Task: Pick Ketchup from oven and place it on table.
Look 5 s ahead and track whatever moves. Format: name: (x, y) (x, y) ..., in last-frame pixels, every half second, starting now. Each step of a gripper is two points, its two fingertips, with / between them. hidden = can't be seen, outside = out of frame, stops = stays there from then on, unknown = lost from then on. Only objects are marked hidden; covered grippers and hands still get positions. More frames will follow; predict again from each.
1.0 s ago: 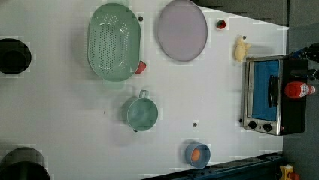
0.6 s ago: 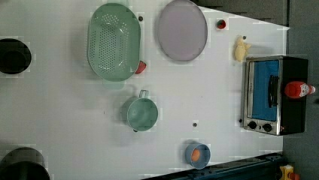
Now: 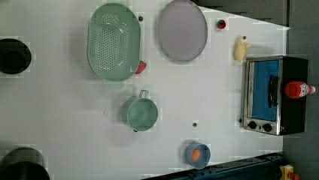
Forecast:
red ketchup bottle: (299, 89) (299, 89) (299, 89) (299, 88) (299, 89) (308, 84) (317, 85) hidden (269, 62) (240, 76) (224, 87)
black robot gripper: outside outside (309, 81)/(309, 103) (300, 74)/(301, 99) (287, 81)/(289, 98) (295, 77)/(298, 92) outside outside (250, 71)/(270, 85) (223, 82)/(239, 95) (208, 90)/(222, 102)

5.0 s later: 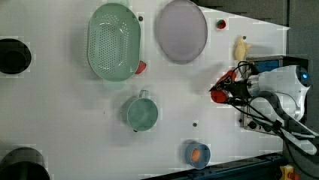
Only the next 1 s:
red ketchup bottle: (224, 87) (215, 92) (213, 97)
black robot gripper: (209, 91)/(223, 102) (203, 88)/(216, 102) (209, 83)/(221, 99)

